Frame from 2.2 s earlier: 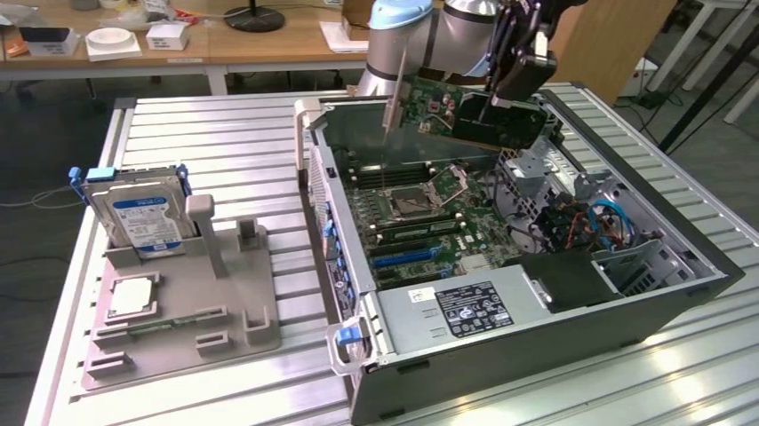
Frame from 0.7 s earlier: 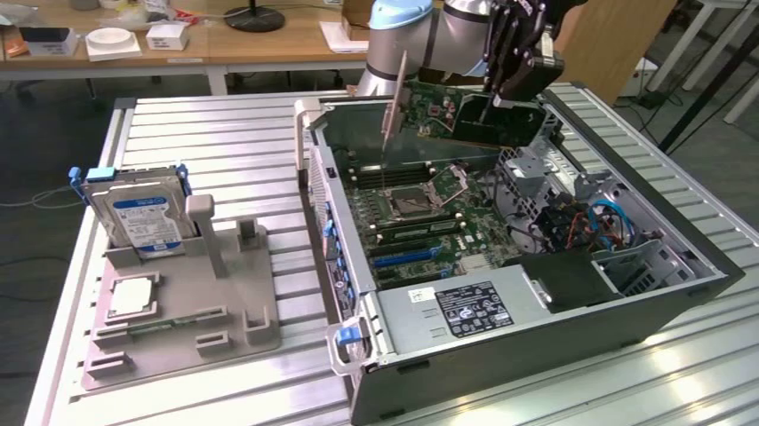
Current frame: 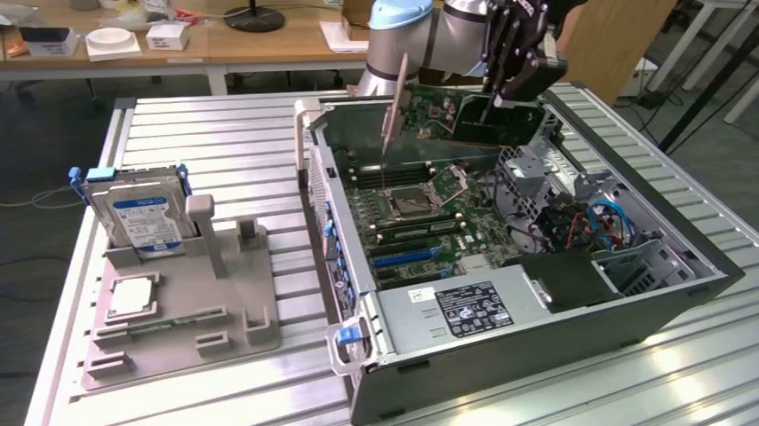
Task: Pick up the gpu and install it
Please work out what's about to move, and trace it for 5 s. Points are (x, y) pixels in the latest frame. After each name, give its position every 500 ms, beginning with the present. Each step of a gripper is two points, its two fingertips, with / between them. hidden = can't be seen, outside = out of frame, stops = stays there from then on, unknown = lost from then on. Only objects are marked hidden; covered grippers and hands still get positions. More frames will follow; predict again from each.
green graphics card: (465, 116) (465, 117) (465, 118) (465, 118) (465, 119) (464, 119) (464, 119) (462, 124) (461, 130) (459, 135) (458, 140)
gripper: (485, 113)/(489, 122) (484, 113)/(489, 122) (484, 113)/(490, 123) (484, 113)/(490, 123) (483, 114)/(490, 123) (483, 114)/(490, 123) (483, 114)/(490, 123) (482, 117)/(489, 126) (480, 124)/(486, 134) (478, 131)/(484, 140) (478, 133)/(484, 143)

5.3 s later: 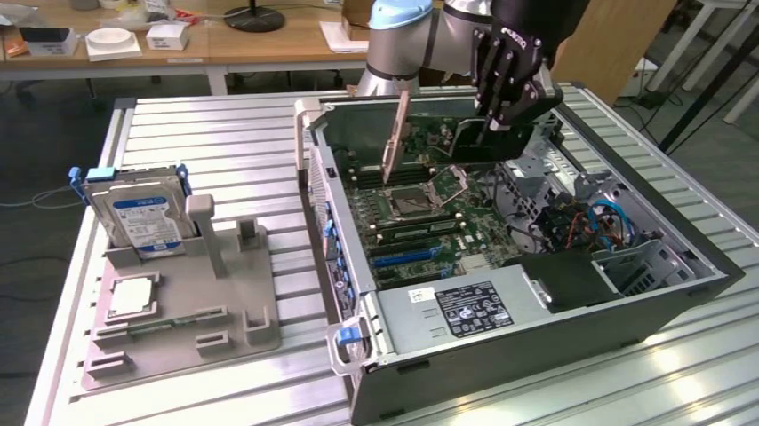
green graphics card: (458, 140) (459, 146) (459, 152) (457, 159) (455, 162) (454, 164) (454, 165) (452, 168) (451, 170) stops
gripper: (478, 134)/(484, 143) (480, 137)/(487, 147) (479, 144)/(485, 153) (476, 150)/(482, 160) (474, 155)/(480, 165) (474, 156)/(480, 165) (474, 157)/(480, 167) (473, 159)/(479, 169) (472, 162)/(478, 171) stops

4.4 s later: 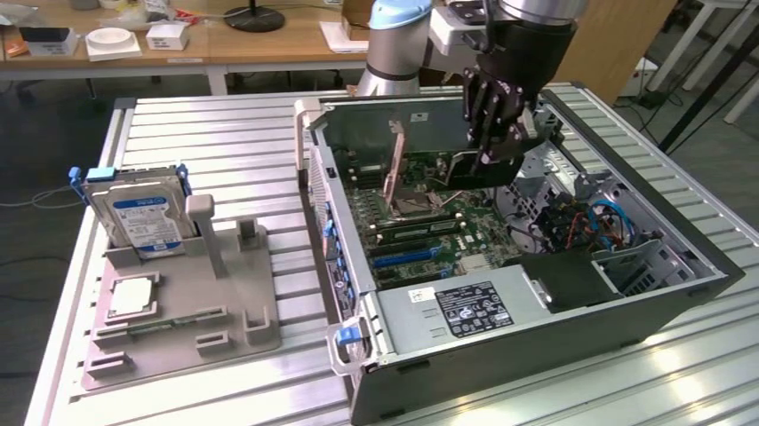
green graphics card: (451, 172) (450, 175) (449, 178) (448, 181) (447, 184) (446, 187) (445, 190) (444, 193) (443, 196) stops
gripper: (472, 164)/(477, 173) (471, 167)/(477, 176) (470, 170)/(475, 180) (468, 174)/(474, 183) (467, 177)/(473, 186) (466, 180)/(472, 189) (465, 183)/(471, 192) (464, 186)/(470, 195) (463, 189)/(469, 198) stops

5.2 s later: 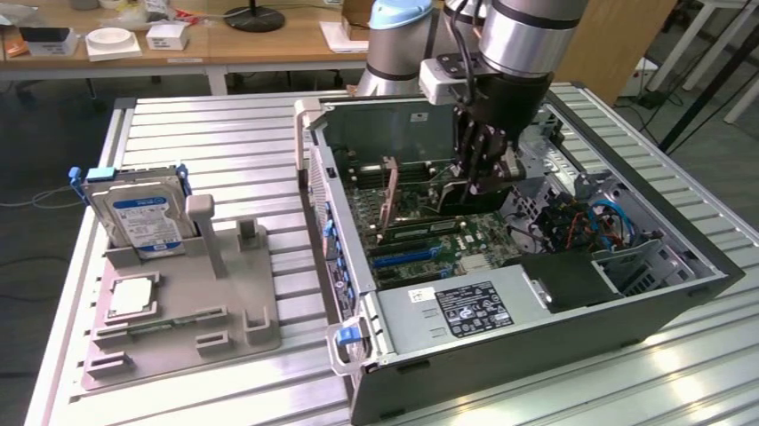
green graphics card: (442, 200) (441, 201) (441, 202) (441, 202) (441, 205) (440, 207) (440, 210) (439, 212) stops
gripper: (462, 192)/(467, 201) (462, 193)/(467, 202) (461, 194)/(466, 203) (461, 194)/(466, 204) (460, 197)/(465, 206) (459, 199)/(464, 209) (459, 202)/(464, 211) (458, 204)/(463, 213) stops

